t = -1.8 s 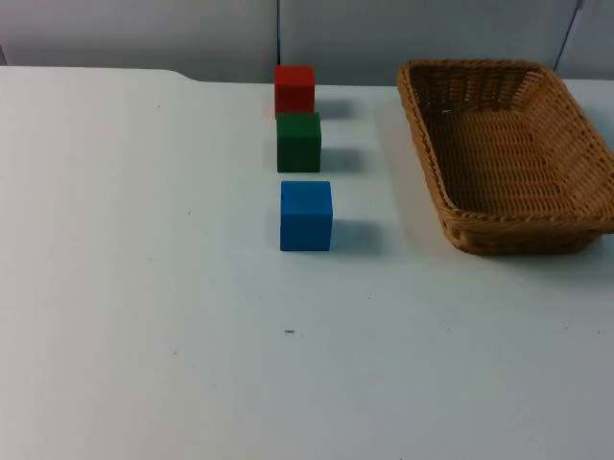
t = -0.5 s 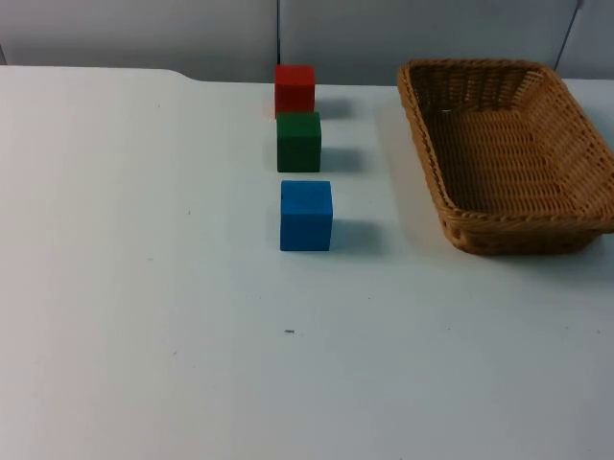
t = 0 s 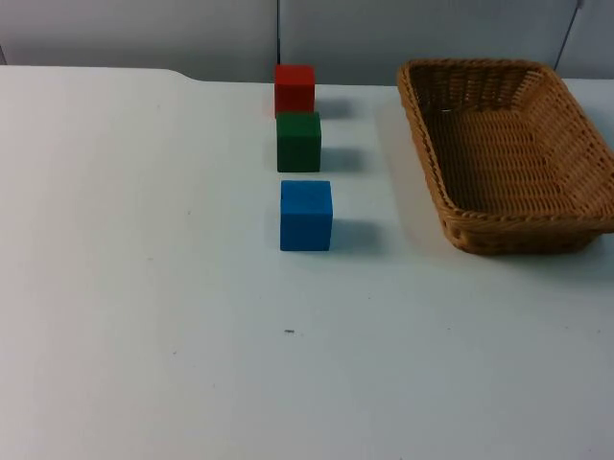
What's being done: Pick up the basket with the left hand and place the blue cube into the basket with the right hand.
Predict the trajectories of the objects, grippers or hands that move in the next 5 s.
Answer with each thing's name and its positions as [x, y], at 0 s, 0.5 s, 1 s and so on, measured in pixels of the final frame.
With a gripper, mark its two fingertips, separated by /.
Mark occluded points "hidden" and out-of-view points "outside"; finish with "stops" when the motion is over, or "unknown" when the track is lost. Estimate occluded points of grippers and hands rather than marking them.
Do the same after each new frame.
brown wicker basket: [511, 157] [511, 157] [511, 157] [511, 157] [511, 157] [516, 160] [533, 158] [519, 90] [452, 18] [300, 51] [112, 133]
left gripper: outside [407, 108]/[503, 97] [405, 154]/[487, 149] [399, 190]/[476, 183] [401, 210]/[473, 199] [410, 223]/[469, 211] [431, 199]/[450, 195] [406, 126]/[428, 116] outside [136, 119]/[168, 111] outside

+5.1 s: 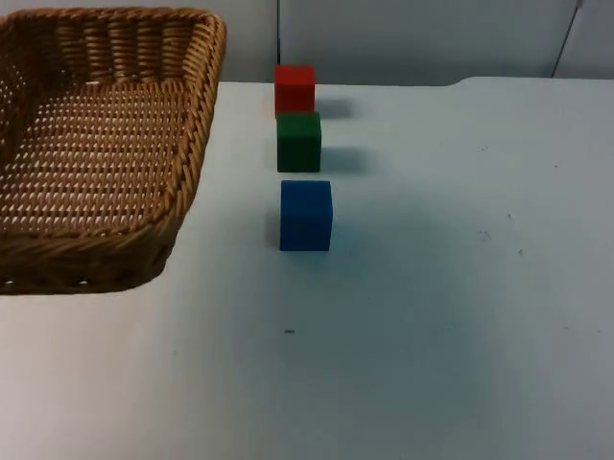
brown wicker basket: [74, 150] [55, 144] [36, 137] [25, 133] stops
blue cube: [306, 216] [306, 216] [306, 216] [306, 216] [306, 216] [306, 216] [306, 216] [306, 215] [307, 215] [310, 148] hidden
right gripper: outside outside outside outside [245, 150]/[361, 170] [251, 179]/[362, 196] [255, 195]/[357, 207] [264, 200]/[348, 209] [276, 199]/[336, 206] [277, 129]/[341, 134] outside

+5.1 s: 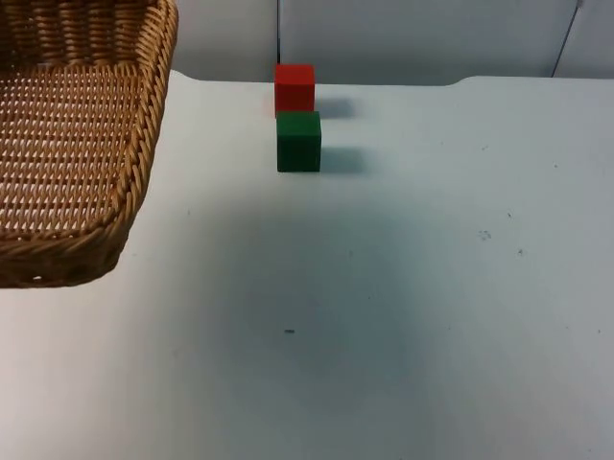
brown wicker basket: [27, 130] [30, 158] [54, 166] [54, 167] [55, 168] [56, 167] [56, 166] [56, 163] [52, 150] [59, 191] [78, 224]
blue cube: hidden hidden [64, 23] [69, 84] [74, 146] [72, 144] [72, 143] [72, 140] [66, 131] [73, 173] [83, 207]
right gripper: outside outside outside outside [15, 144]/[126, 129] [2, 70]/[129, 50] outside outside outside outside outside

